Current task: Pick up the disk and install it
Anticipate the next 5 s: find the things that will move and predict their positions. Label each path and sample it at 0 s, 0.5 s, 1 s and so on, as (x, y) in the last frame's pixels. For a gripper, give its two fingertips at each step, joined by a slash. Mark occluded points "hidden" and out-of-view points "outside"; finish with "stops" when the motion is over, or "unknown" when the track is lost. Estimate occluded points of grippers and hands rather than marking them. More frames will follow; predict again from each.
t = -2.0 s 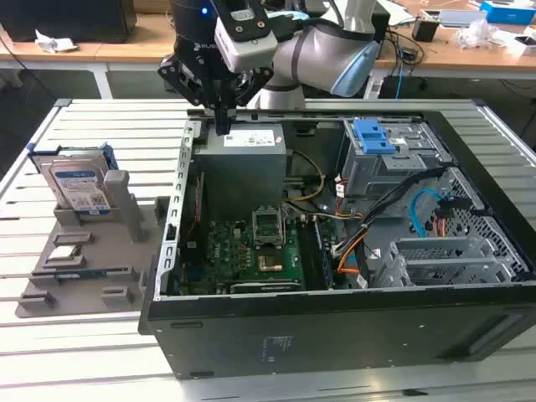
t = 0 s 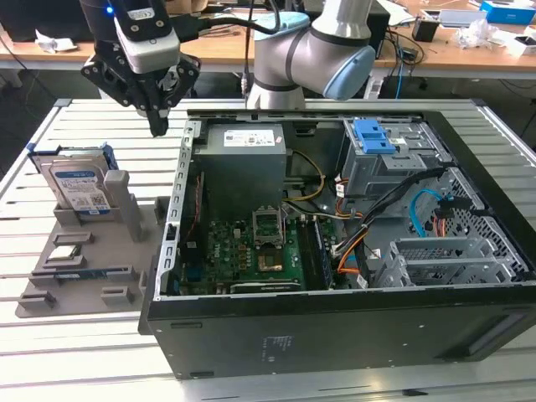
gripper: (161, 131)/(160, 131) (152, 131)/(152, 131) (145, 131)/(144, 131) (138, 131)/(138, 131) (128, 131)/(128, 131) (120, 132)/(120, 132) (109, 132)/(109, 132) (98, 132)/(97, 132) (90, 132)/(89, 132) (82, 132)/(81, 132) (72, 133)/(72, 133)

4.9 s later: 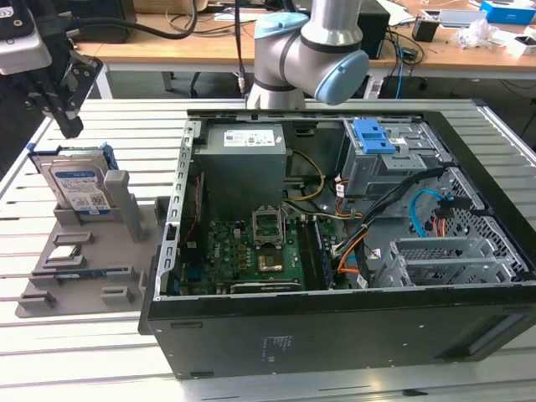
gripper: (74, 132)/(73, 132) (65, 133)/(65, 133) (57, 133)/(56, 133) (48, 133)/(48, 133) (37, 133)/(36, 133) (28, 133)/(28, 133) (17, 134)/(16, 134) (7, 134)/(6, 134) (1, 135)/(0, 135) stops

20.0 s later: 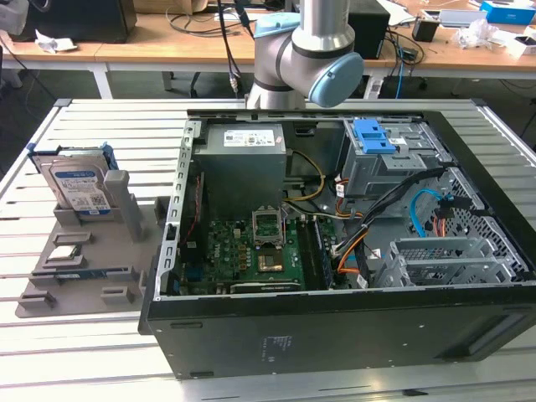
gripper: outside outside outside outside outside outside outside outside outside (14, 125)/outside (30, 126)/(14, 148)

